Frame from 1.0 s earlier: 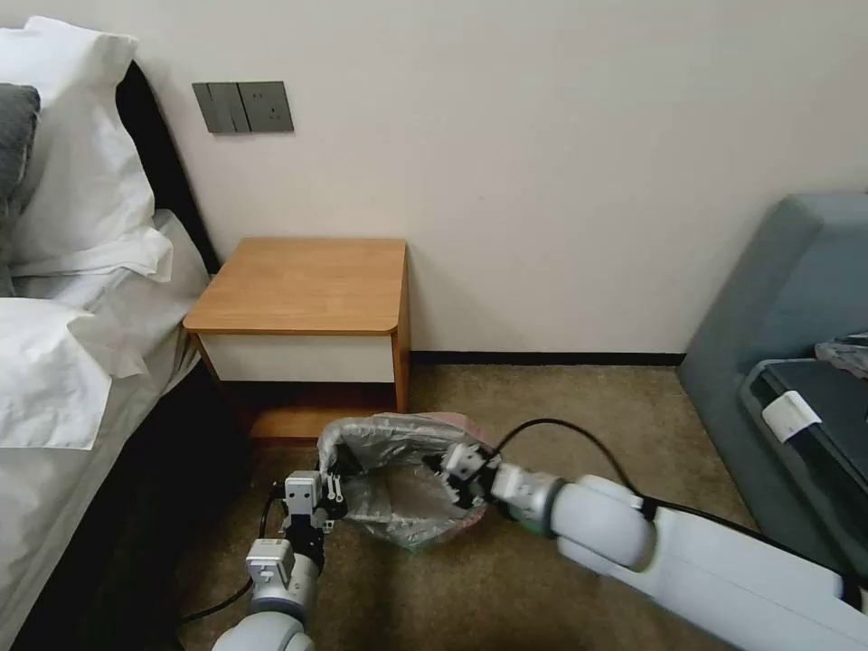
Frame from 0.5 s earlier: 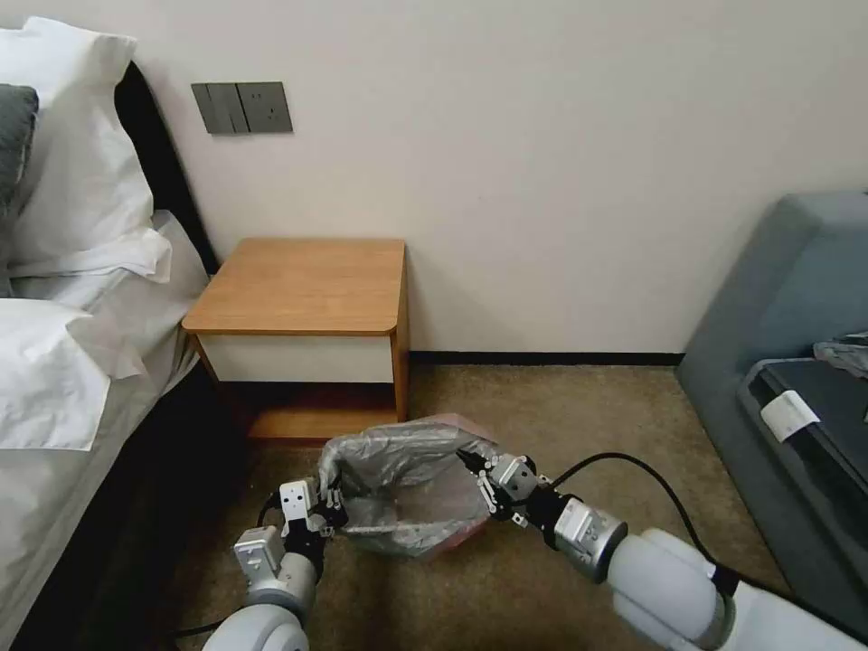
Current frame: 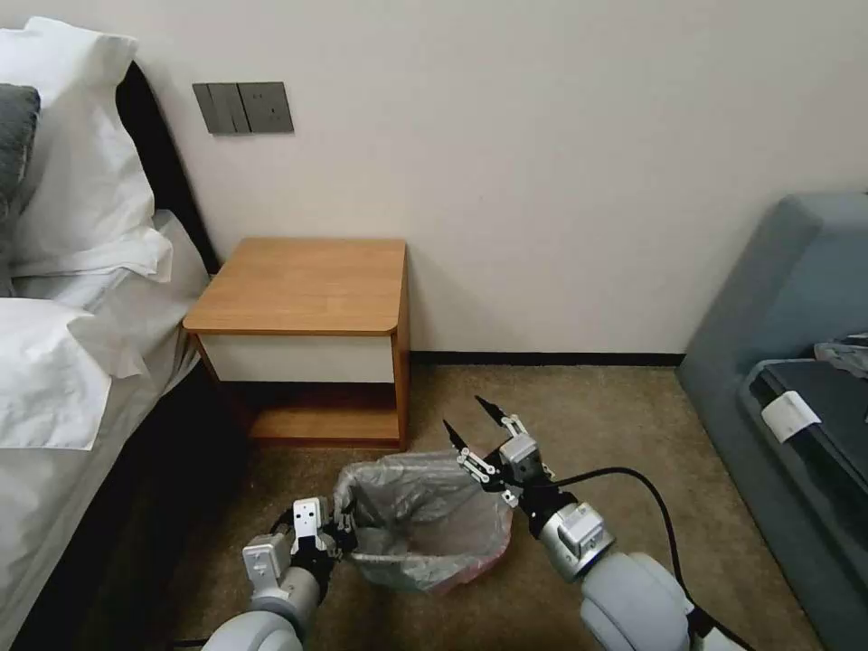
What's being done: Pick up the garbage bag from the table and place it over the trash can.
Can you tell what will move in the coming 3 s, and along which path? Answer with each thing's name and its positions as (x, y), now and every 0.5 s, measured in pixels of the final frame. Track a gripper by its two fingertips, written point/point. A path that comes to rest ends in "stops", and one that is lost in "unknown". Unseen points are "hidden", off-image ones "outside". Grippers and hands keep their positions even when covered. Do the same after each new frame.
robot's left gripper: (352, 494)/(354, 494) (350, 508)/(365, 506) (328, 493)/(375, 487) (289, 462)/(348, 460) stops
robot's right gripper: (480, 399)/(450, 421) (505, 410)/(449, 445) (500, 412)/(444, 446) (562, 447)/(499, 454) (578, 442)/(513, 448) stops

